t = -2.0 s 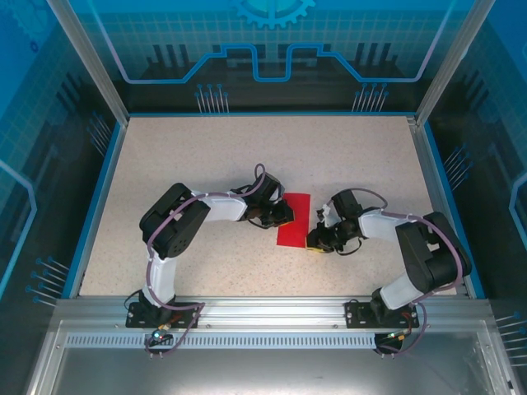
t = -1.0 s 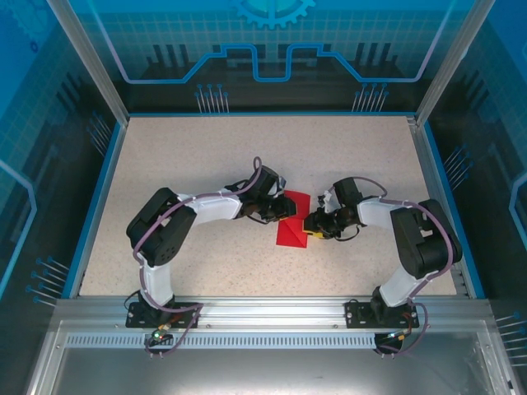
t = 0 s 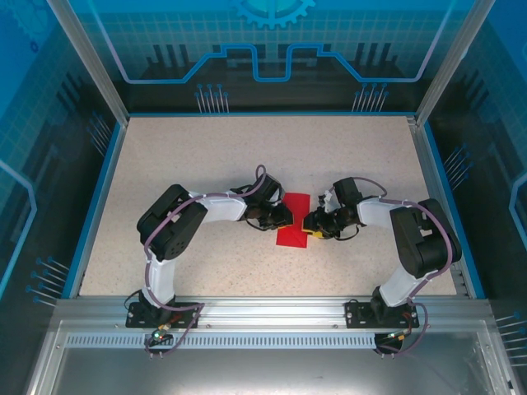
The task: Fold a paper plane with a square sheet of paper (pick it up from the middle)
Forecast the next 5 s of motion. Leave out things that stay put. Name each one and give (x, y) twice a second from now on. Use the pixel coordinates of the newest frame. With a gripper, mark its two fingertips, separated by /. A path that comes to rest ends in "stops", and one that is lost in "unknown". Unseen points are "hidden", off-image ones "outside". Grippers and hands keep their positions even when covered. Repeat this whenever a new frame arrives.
red folded paper sheet: (293, 220) (293, 220) (293, 220) (293, 220) (292, 220) (292, 218) (300, 209) (314, 193) (305, 210) (297, 218) (294, 219)
left gripper: (292, 225)/(291, 221) (292, 225)/(291, 221) (292, 225)/(291, 221) (291, 225)/(291, 221) (290, 225)/(290, 221) (290, 223)/(289, 219) (286, 214)/(285, 209) (267, 214)/(265, 208) (248, 216)/(245, 211) (242, 218)/(239, 213) (249, 218)/(247, 212)
right gripper: (302, 230)/(303, 227) (302, 229)/(303, 225) (303, 230)/(304, 226) (302, 229)/(303, 226) (301, 229)/(302, 226) (302, 227)/(303, 224) (306, 217)/(306, 214) (309, 206)/(309, 202) (291, 219)/(293, 216) (280, 224)/(280, 218) (279, 221)/(280, 215)

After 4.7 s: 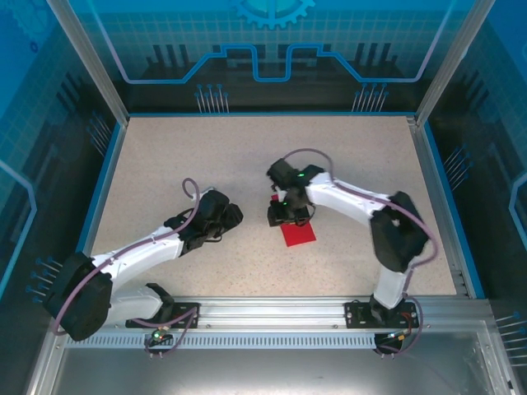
left gripper: (242, 219)/(240, 213) (253, 218)/(251, 212) (258, 216)/(256, 211) (261, 215)/(259, 210) (264, 214)/(262, 208) (266, 211)/(265, 205) (285, 206)/(284, 200) (298, 206)/(297, 201) (300, 210)/(299, 206) (300, 213)/(299, 210) (299, 218)/(299, 213)
right gripper: (276, 224)/(276, 217) (281, 219)/(282, 213) (283, 219)/(284, 214) (284, 221)/(286, 216) (285, 222)/(287, 218) (280, 210)/(283, 206) (298, 216)/(301, 212) (310, 225)/(313, 221) (309, 230)/(311, 226) (307, 226)/(309, 223) (308, 224)/(309, 221)

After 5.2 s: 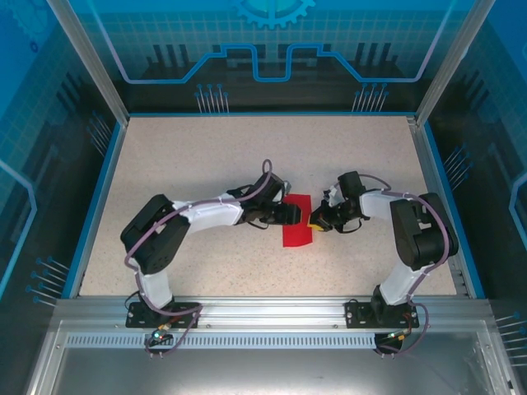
left gripper: (300, 221)/(300, 214) (315, 260)/(318, 254) (306, 254)/(311, 246) (306, 254)/(311, 246) (298, 244)/(301, 240) (292, 237)/(294, 233) (289, 234)/(291, 230) (286, 231)/(287, 227) stops
right gripper: (308, 225)/(310, 222) (308, 225)/(310, 222) (308, 225)/(310, 222) (308, 226)/(310, 223) (313, 219)/(314, 216) (309, 206)/(310, 202) (302, 206)/(303, 203) stops

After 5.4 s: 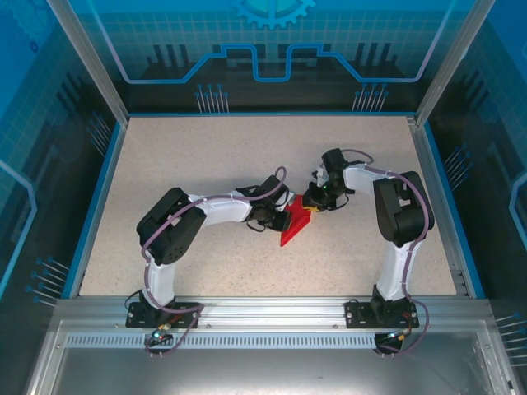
right gripper: (302, 207)/(304, 204) (312, 211)/(313, 207) (293, 244)/(295, 240) (285, 243)/(287, 239) (281, 242)/(282, 238) (282, 241)/(284, 237) (286, 239)/(287, 235) (290, 231)/(292, 227) (294, 226)/(296, 222) (296, 223)/(298, 219) (300, 219)/(301, 216)

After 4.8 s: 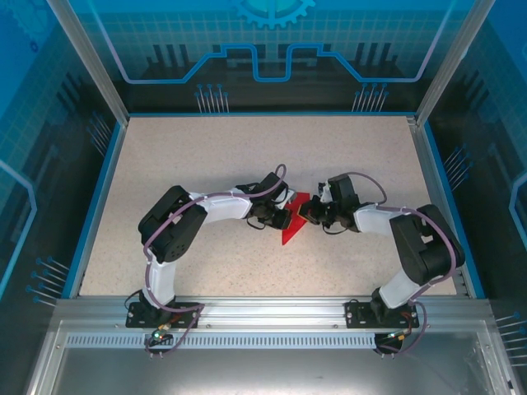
left gripper: (286, 227)/(287, 223) (286, 227)/(287, 223) (286, 227)/(287, 223) (286, 227)/(287, 223) (286, 227)/(287, 223) (289, 216)/(291, 211) (291, 228)/(291, 223) (291, 235)/(291, 231) (290, 239)/(289, 236) stops

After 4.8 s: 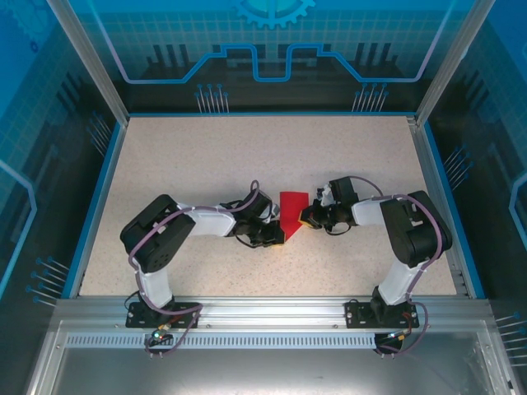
left gripper: (284, 244)/(283, 240) (294, 231)/(293, 227) (292, 233)/(292, 229) (289, 237)/(288, 234) stops
right gripper: (299, 221)/(301, 217) (299, 221)/(301, 217) (299, 221)/(301, 217) (295, 222)/(297, 218) (291, 226)/(292, 222) (297, 221)/(299, 217) (303, 211)/(305, 208) (301, 214)/(302, 210) (295, 224)/(297, 220) (290, 234)/(291, 230) (305, 220)/(307, 216)

